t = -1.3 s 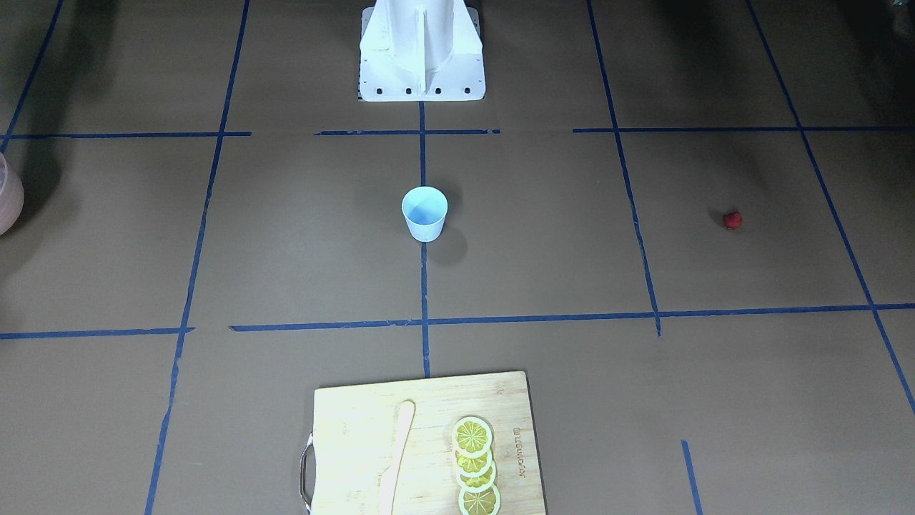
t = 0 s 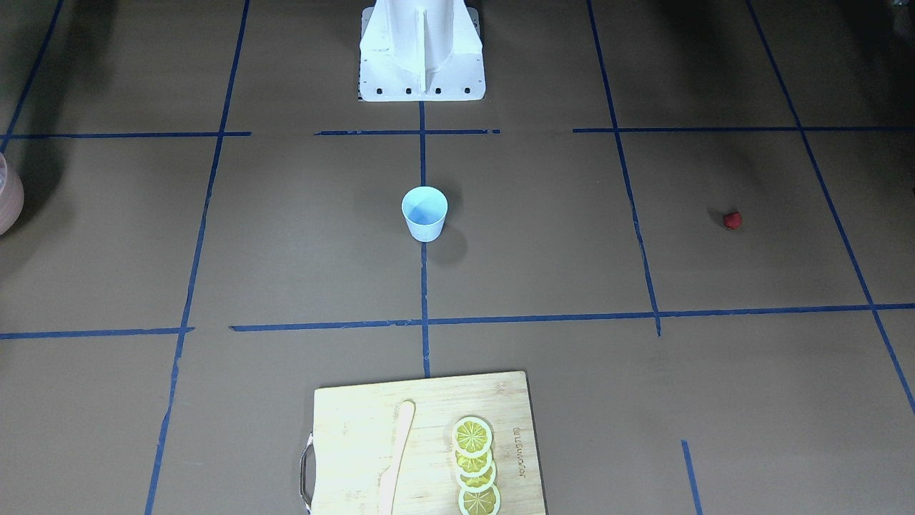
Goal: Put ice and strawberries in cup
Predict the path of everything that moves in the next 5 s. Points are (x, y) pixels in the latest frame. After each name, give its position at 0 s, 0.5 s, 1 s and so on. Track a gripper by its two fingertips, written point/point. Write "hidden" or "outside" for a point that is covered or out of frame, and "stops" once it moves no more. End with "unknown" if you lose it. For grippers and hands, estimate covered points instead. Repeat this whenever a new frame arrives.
clear ice cube: hidden hidden hidden (100, 183) (201, 186) (310, 190) (403, 193) hidden hidden hidden hidden
robot's right gripper: outside outside outside (96, 183)/(78, 188) (264, 176)/(248, 179) (364, 180)/(350, 182) (416, 195)/(402, 196) (435, 198)/(422, 200) (429, 198)/(417, 199) (430, 196)/(417, 197) (436, 194)/(415, 195)

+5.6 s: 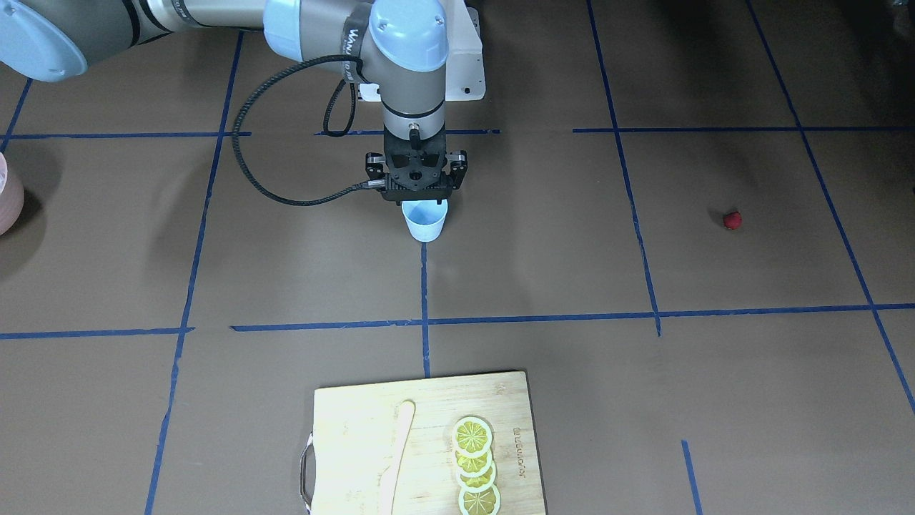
robot's right gripper: (437, 199)/(403, 201) (378, 188)/(318, 193) (254, 170)/(185, 178) (120, 152)/(48, 169) (18, 148)/outside outside outside outside outside outside outside

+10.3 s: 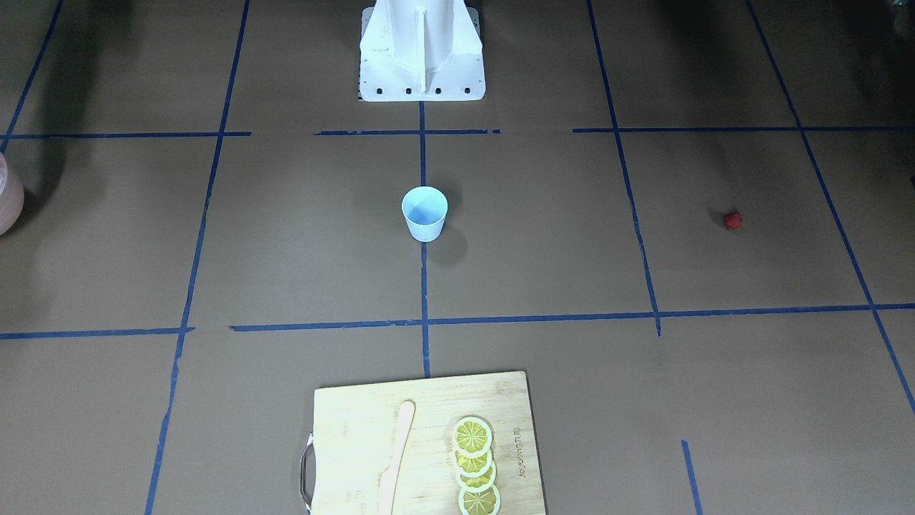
clear ice cube: hidden hidden hidden (119, 184) (218, 182) (316, 181) (381, 182) (399, 187) (417, 191) (420, 192) hidden
robot's right gripper: outside outside (28, 178)/(12, 185) (158, 181)/(143, 186) (278, 176)/(264, 180) (355, 180)/(341, 182) (398, 178)/(384, 180) (421, 186)/(408, 188) (425, 186)/(413, 188) (428, 187)/(414, 188) (438, 185)/(405, 188)

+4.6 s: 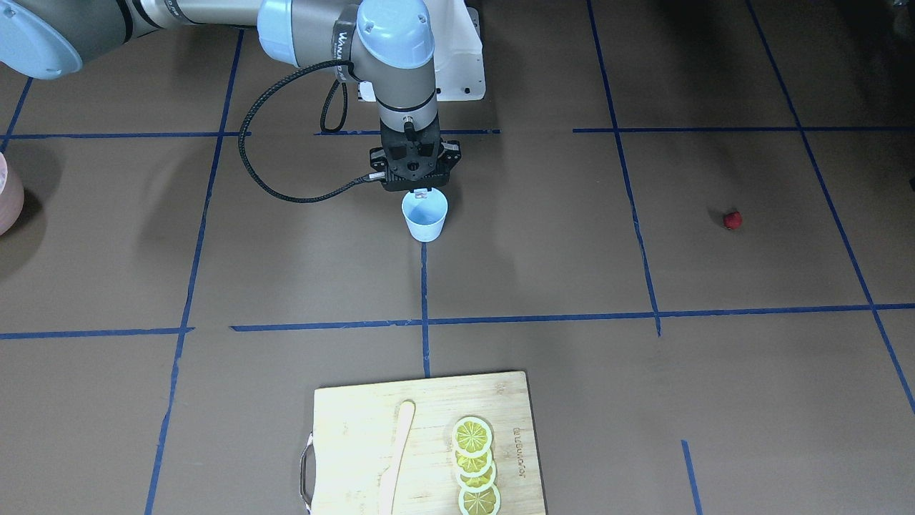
robot's left gripper: outside/(913, 189) outside/(913, 189) outside/(913, 190) outside/(913, 190) outside/(913, 187) outside/(912, 185) outside/(910, 180) outside/(908, 170) stops
robot's right gripper: (429, 187)/(413, 188) (439, 184)/(405, 188) (444, 180)/(405, 185) (391, 179)/(332, 186) (257, 176)/(191, 185) (110, 177)/(38, 191) outside outside outside outside outside

